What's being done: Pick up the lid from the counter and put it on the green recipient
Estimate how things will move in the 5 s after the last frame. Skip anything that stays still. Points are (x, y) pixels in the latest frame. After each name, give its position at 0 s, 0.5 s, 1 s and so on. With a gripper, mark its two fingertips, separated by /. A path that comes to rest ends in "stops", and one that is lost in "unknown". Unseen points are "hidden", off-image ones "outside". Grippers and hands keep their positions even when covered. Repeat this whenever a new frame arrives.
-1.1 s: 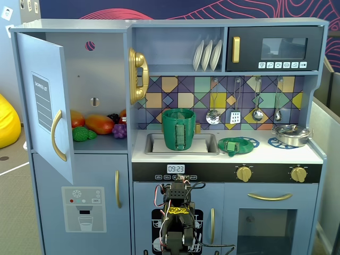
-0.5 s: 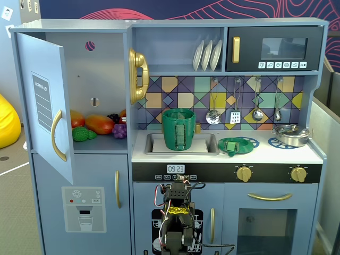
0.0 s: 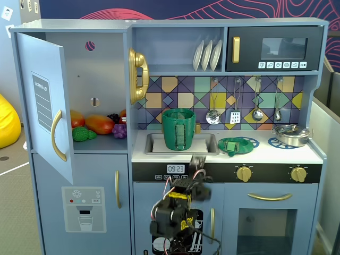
green lid: (236, 146) (236, 146) (236, 146) (236, 146) (236, 146) (236, 146) (234, 143) (230, 134) (215, 110) (196, 106) (182, 104)
black robot gripper: (202, 189)/(206, 190) (217, 160)/(225, 163) (222, 149)/(236, 148) (227, 146)/(243, 149) (233, 143)/(249, 147) (228, 145)/(237, 146) (226, 141)/(235, 143) (223, 132)/(232, 134) (209, 110)/(218, 111) (191, 106)/(201, 106) (178, 104)/(188, 104)

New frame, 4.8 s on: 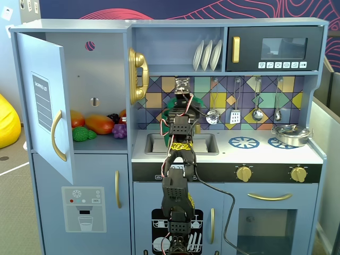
green lid: (185, 104) (178, 105) (179, 109) (179, 111) stops
black robot gripper: (180, 104)/(190, 104) (175, 105)/(185, 105) (175, 109)/(185, 109) (176, 111)/(186, 111) (175, 111)/(188, 110) (175, 119)/(190, 119) (180, 148)/(189, 149) (186, 193)/(191, 194) (181, 189)/(184, 189) stops

